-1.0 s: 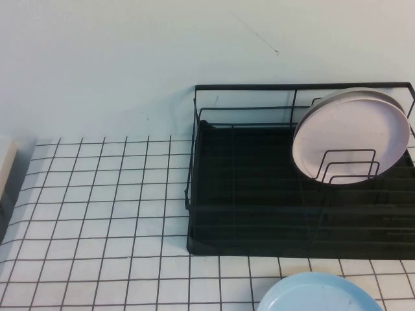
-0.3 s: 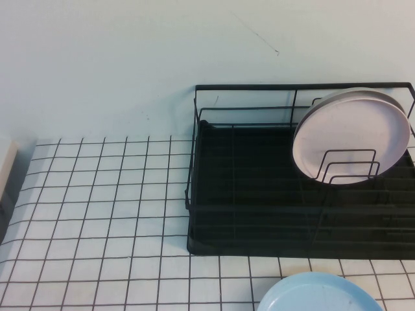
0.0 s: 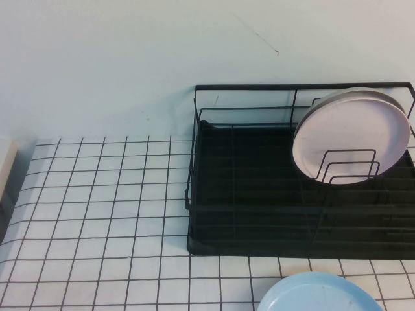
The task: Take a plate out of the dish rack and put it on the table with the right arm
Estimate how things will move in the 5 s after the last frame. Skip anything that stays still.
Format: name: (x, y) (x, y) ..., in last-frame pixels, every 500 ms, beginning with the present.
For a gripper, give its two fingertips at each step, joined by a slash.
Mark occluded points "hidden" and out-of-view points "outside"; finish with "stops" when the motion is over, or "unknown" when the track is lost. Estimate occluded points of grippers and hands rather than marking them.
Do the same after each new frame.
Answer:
pale pink plate: (351, 141) (351, 141) (351, 141) (351, 141) (351, 141) (351, 141) (351, 141) (357, 138) (378, 112) (383, 133) (343, 267)
right gripper: outside outside outside outside outside (394, 122)/(399, 92) (383, 121)/(388, 96) (384, 121)/(392, 101) (393, 111)/(400, 102) outside (391, 293)/(396, 307)

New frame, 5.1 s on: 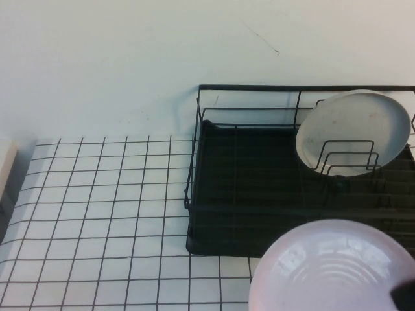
pale pink plate: (335, 293) (330, 300) (325, 306) (321, 310) stops
right gripper: (391, 293)/(396, 307) (394, 277)/(401, 281) (398, 261)/(406, 254) (400, 249)/(410, 233) outside outside outside outside outside outside outside

